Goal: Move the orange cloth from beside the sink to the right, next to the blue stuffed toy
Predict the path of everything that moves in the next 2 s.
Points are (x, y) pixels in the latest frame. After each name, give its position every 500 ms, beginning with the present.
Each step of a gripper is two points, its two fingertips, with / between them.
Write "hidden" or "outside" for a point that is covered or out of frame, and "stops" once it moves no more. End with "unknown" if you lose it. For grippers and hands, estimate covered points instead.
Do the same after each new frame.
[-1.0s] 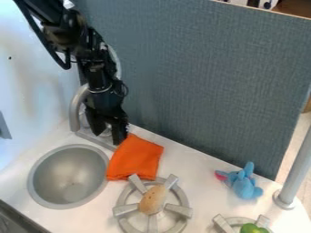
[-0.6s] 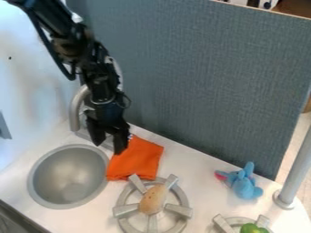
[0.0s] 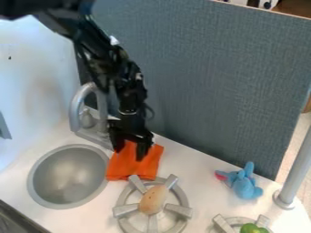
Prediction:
orange cloth: (135, 159) (139, 159) (154, 160) (169, 161) (184, 161)
black robot gripper: (118, 152)/(139, 161) (125, 157)/(147, 166) (142, 156)/(163, 165) (160, 155)/(180, 163) (177, 154)/(197, 161)

